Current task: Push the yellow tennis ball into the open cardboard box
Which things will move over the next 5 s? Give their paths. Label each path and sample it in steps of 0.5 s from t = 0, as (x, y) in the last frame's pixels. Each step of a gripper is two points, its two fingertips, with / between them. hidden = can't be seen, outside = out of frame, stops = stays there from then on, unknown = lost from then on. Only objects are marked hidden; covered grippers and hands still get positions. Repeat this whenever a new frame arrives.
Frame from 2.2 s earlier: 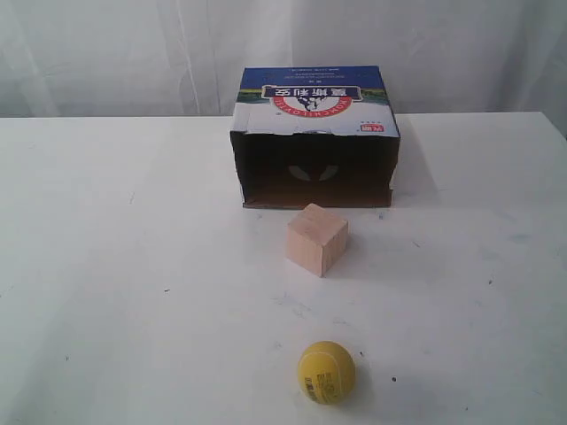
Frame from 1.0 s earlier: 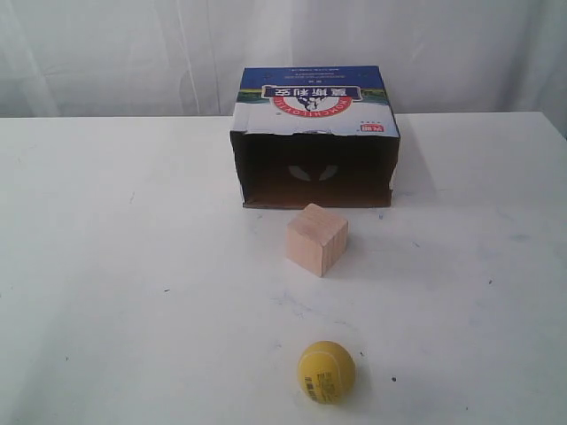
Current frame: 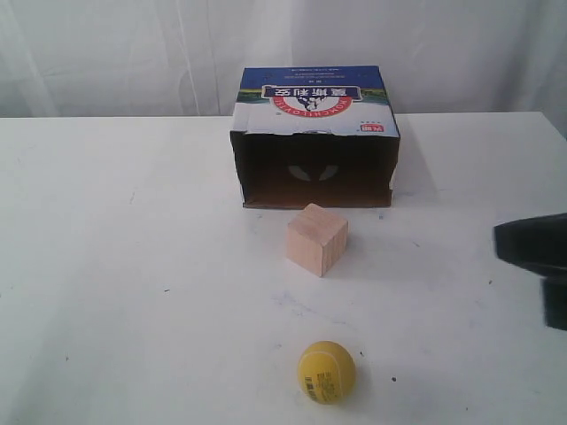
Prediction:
yellow tennis ball: (326, 373) (326, 373) (326, 373) (328, 373) (341, 372) (354, 371) (376, 360) (403, 346) (413, 334) (408, 325) (402, 315)
robot's right gripper: (502, 242)/(502, 242) (351, 315)/(351, 315) (322, 350)/(322, 350) (329, 364)/(329, 364) (376, 300)/(376, 300) (357, 361)/(357, 361) (381, 330)/(381, 329) (416, 308)/(416, 308) (402, 300)/(402, 300) (417, 252)/(417, 252) (423, 320)/(423, 320)

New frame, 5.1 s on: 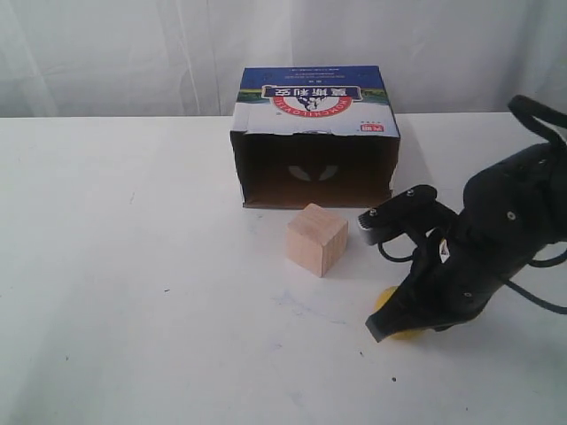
yellow tennis ball: (400, 313) (390, 288) (379, 264) (375, 248) (377, 241) (370, 229) (350, 195) (323, 155) (299, 153) (275, 152) (282, 153)
robot's right gripper: (416, 322)/(416, 322) (394, 249)/(394, 249) (379, 245)/(379, 245) (376, 244)/(376, 244) (385, 225)/(385, 225) (383, 208)/(383, 208) (371, 195)/(371, 195) (397, 197)/(397, 197) (460, 229)/(460, 229) (514, 309)/(514, 309) (539, 330)/(539, 330)

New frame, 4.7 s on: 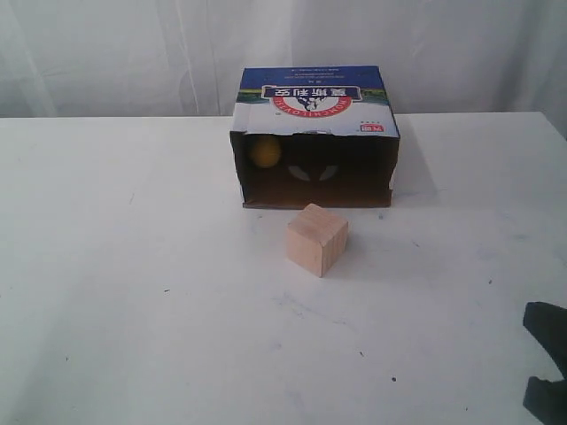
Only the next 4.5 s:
yellow tennis ball: (265, 151) (293, 154) (295, 153) (290, 152) (288, 143) (281, 130) (275, 127) (273, 127) stops
robot's right gripper: (530, 317)/(530, 317) (541, 337)/(542, 337) (544, 357)/(544, 357) (553, 355)/(553, 355) stops

